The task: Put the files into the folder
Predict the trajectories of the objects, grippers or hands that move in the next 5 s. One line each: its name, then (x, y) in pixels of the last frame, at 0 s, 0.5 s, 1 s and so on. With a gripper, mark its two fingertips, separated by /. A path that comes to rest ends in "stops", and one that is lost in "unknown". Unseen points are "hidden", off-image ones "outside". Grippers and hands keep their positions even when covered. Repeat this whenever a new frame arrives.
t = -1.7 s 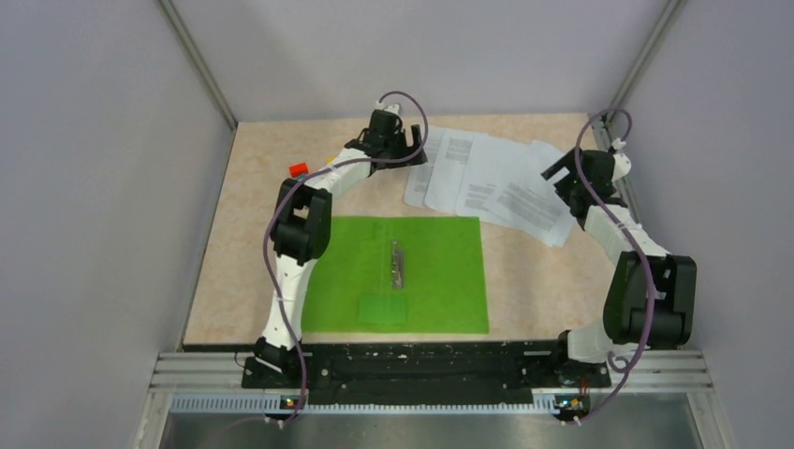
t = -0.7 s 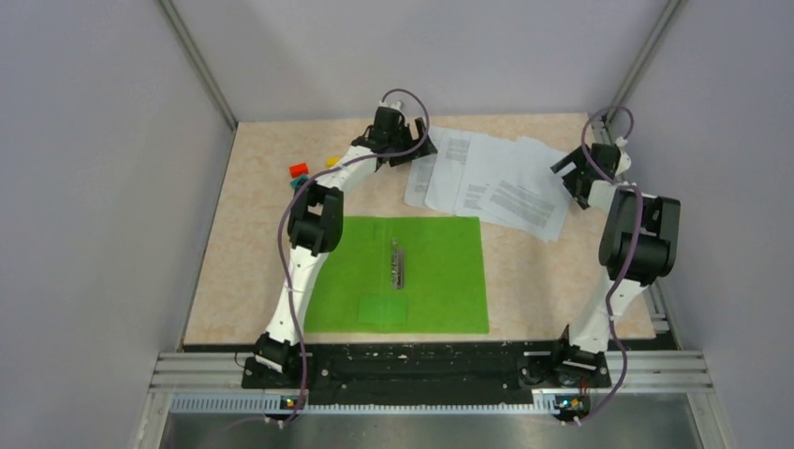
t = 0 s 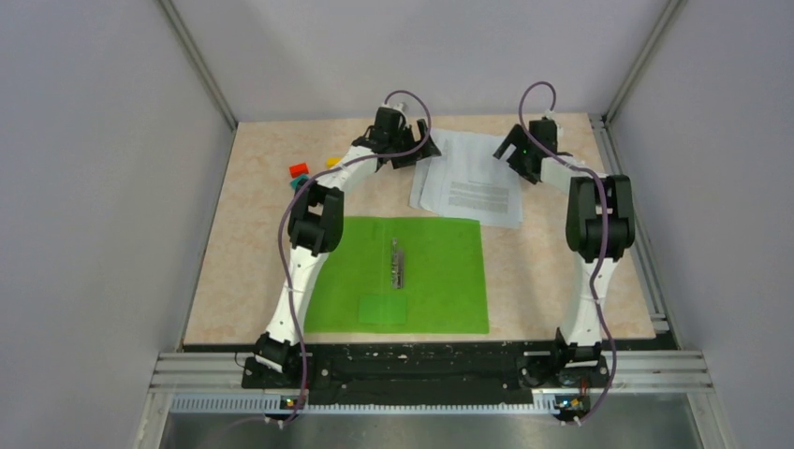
stack of white printed papers: (470, 177) (471, 177) (466, 178) (463, 179) (462, 179) (459, 176) (454, 171) (452, 166) (454, 152) (452, 134) (442, 128)
robot's left gripper: (416, 163)/(439, 154) (416, 165)/(440, 157) (421, 169)/(443, 160) (419, 174)/(440, 164) (416, 183)/(439, 173) (425, 183)/(447, 172) (427, 183)/(444, 172) (431, 181)/(446, 170) (431, 172)/(447, 161) (409, 143)/(425, 128) (408, 145)/(419, 137)
robot's right gripper: (495, 157)/(520, 174) (502, 169)/(527, 187) (476, 175)/(502, 189) (473, 171)/(498, 186) (472, 172)/(498, 186) (466, 173)/(492, 186) (457, 172)/(480, 184) (446, 173)/(464, 186) (448, 166)/(452, 169) (447, 136)/(448, 138) (442, 143)/(443, 145)

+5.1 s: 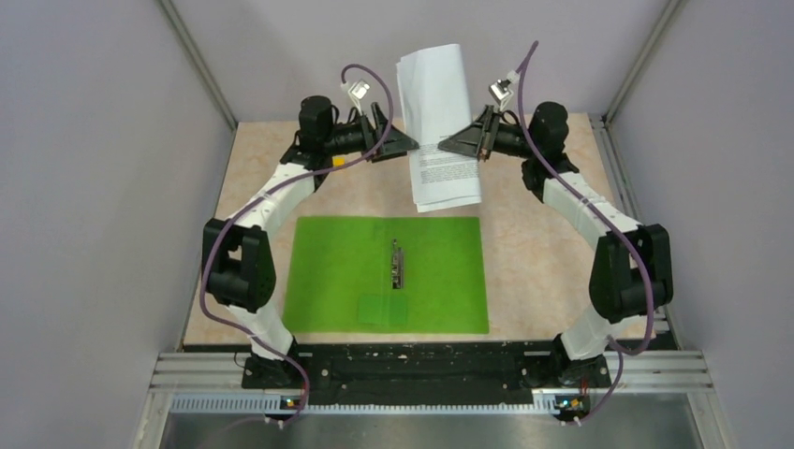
stack of white printed papers: (439, 128) (432, 143) (434, 146) (435, 148) (440, 149) (445, 157) (453, 157) (457, 155) (442, 143) (442, 141) (449, 138)
robot's left gripper: (407, 151)/(417, 143) (412, 145)/(414, 141) (417, 152)/(423, 149) (421, 158)/(424, 157) (428, 160)/(428, 160) (424, 177)/(424, 177) (413, 181)/(413, 181) (407, 169)/(407, 169) (398, 167)/(398, 167) (395, 167)/(395, 167) (399, 157)/(399, 157)
robot's right gripper: (438, 145)/(438, 146) (432, 160)/(433, 161) (435, 165)/(437, 166) (437, 166)/(438, 167) (438, 169)/(444, 169) (448, 165)/(459, 149) (471, 175)/(474, 139) (468, 174)/(468, 144) (471, 172)/(482, 133) (474, 158)/(490, 118) (468, 167)/(470, 136)

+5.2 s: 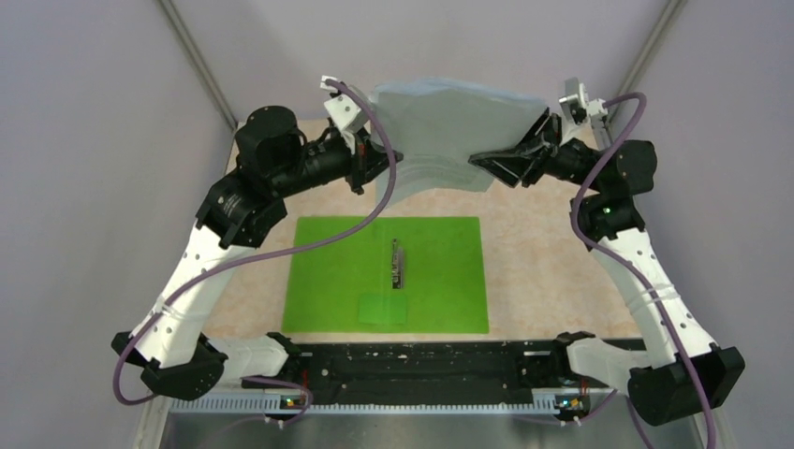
stack of white printed papers: (452, 136) (458, 153) (464, 156) (457, 155) (453, 159) (453, 158) (455, 160) (454, 158) (451, 155) stops
robot's left gripper: (402, 153)/(402, 153) (431, 184)/(431, 184) (436, 164)/(436, 164) (430, 155)/(431, 156) (426, 152)/(438, 162) (420, 143)/(436, 156) (428, 149)/(442, 162) (427, 140)/(439, 153) (407, 122)/(415, 149) (423, 161)/(423, 161) (413, 147)/(413, 147)
robot's right gripper: (469, 155)/(471, 143) (485, 173)/(486, 172) (472, 162)/(472, 162) (470, 157)/(473, 156) (467, 161)/(473, 158) (462, 154)/(471, 147) (465, 157)/(470, 153) (461, 137)/(461, 137) (469, 134)/(470, 133) (470, 150)/(470, 149) (465, 167)/(467, 153)

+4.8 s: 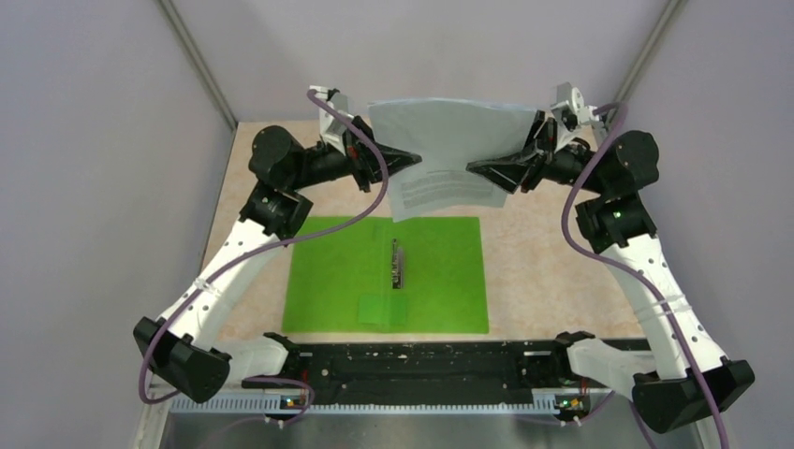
stack of white printed papers: (450, 155) (442, 144) (445, 191) (448, 239) (450, 269) (447, 267) stops
robot's left gripper: (420, 154)/(420, 154) (413, 144)/(413, 144) (435, 202)/(435, 202) (434, 244)/(435, 244) (419, 248)/(428, 247) (415, 250)/(420, 250) (404, 252)/(412, 252) (392, 244)/(408, 243) (379, 258)/(386, 257) (383, 266)/(384, 266) (387, 264)/(387, 264)
robot's right gripper: (466, 163)/(469, 150) (460, 162)/(460, 160) (465, 215)/(465, 215) (466, 261)/(467, 261) (464, 273)/(464, 273) (455, 267)/(456, 267) (451, 268)/(451, 268) (452, 267)/(452, 267) (455, 272)/(455, 272) stops

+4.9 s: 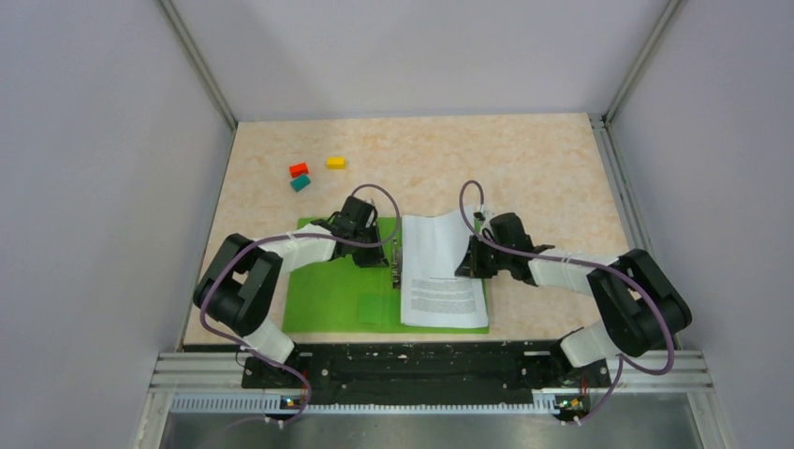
robot's left gripper: (387, 264)/(387, 264) (389, 264)/(389, 264) (389, 264)/(389, 264) (392, 263)/(392, 263) (394, 263)/(394, 263) (400, 262)/(400, 262) (401, 253)/(401, 253) (399, 248)/(399, 248) (396, 251)/(396, 251) (406, 264)/(406, 263) (408, 271)/(409, 271)
robot's right gripper: (456, 272)/(457, 272) (457, 273)/(458, 273) (458, 273)/(459, 273) (454, 277)/(455, 277) (455, 274)/(456, 274) (459, 266)/(459, 266) stops

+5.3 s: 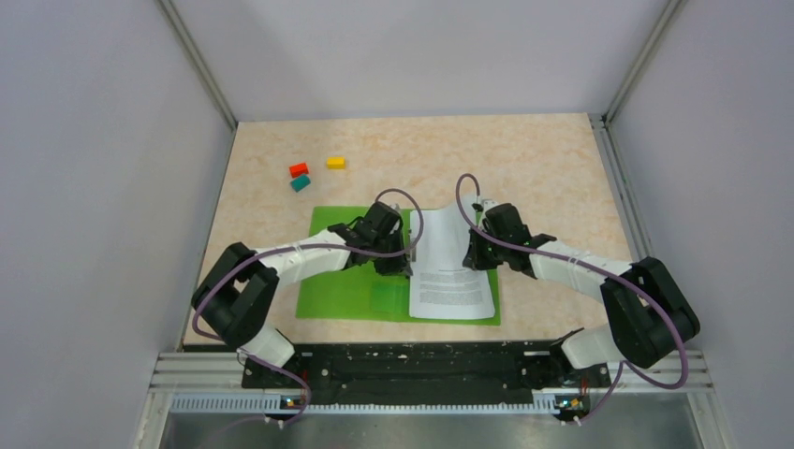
robot's left gripper: (411, 273)/(411, 273) (415, 279)/(415, 279) (413, 283)/(413, 283) (414, 283)/(414, 283) (414, 282)/(414, 282) (407, 260)/(411, 259) (343, 229)/(348, 227) (319, 234)/(324, 231) (315, 235)/(320, 231) stops
robot's right gripper: (464, 262)/(464, 262) (463, 262)/(464, 262) (463, 262)/(463, 262) (462, 261)/(476, 260) (483, 248)/(500, 250) (462, 241)/(476, 242) (415, 242)/(423, 241) (412, 246)/(420, 245) (412, 250)/(416, 249) (414, 249)/(416, 249) (418, 246)/(420, 245)

